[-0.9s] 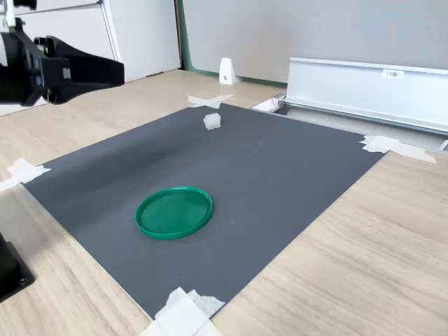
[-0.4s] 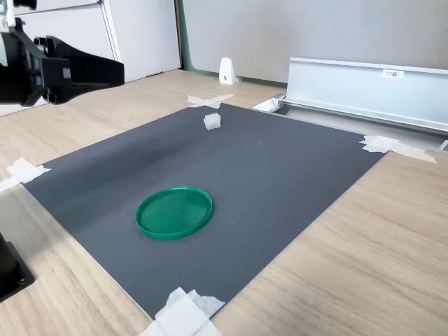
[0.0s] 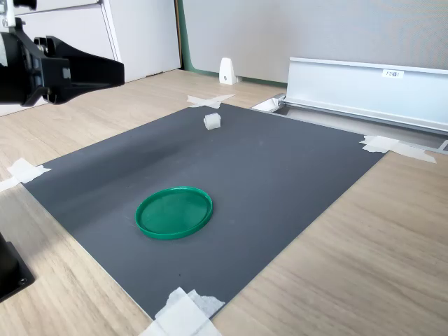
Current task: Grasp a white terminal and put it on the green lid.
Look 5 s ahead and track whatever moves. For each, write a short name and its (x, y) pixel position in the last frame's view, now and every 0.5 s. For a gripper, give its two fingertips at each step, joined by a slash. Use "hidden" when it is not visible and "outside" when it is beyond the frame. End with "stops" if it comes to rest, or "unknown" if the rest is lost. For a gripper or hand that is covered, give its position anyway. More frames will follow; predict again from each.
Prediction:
white terminal block: (212, 121) (212, 121) (212, 121) (212, 121) (212, 121) (212, 121) (212, 121) (212, 121) (212, 121) (212, 121) (199, 113)
gripper: (116, 75)/(116, 75) (110, 63)/(110, 63) (119, 87)/(119, 87) (136, 98)/(137, 99) (168, 56)/(204, 63) (176, 62)/(212, 67) (190, 95)/(221, 103) (194, 106)/(224, 112) (197, 114)/(226, 120) (205, 118)/(222, 121) (205, 118)/(210, 119)

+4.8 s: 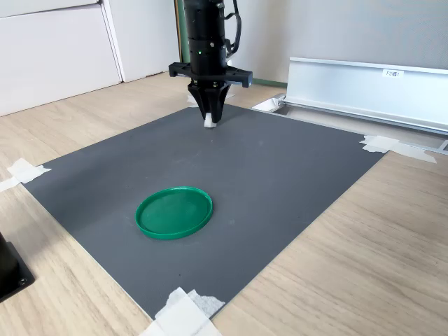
white terminal block: (211, 120) (182, 102) (153, 117) (147, 154) (167, 183) (180, 197) (195, 211) stops
gripper: (211, 117)/(215, 118) (191, 92)/(196, 92) (140, 117)/(147, 117) (140, 159)/(147, 160) (171, 179)/(178, 179) (174, 186)/(181, 187) (153, 185)/(192, 191) (160, 113)/(173, 111) outside (120, 34)/(120, 34) (117, 79)/(117, 79)

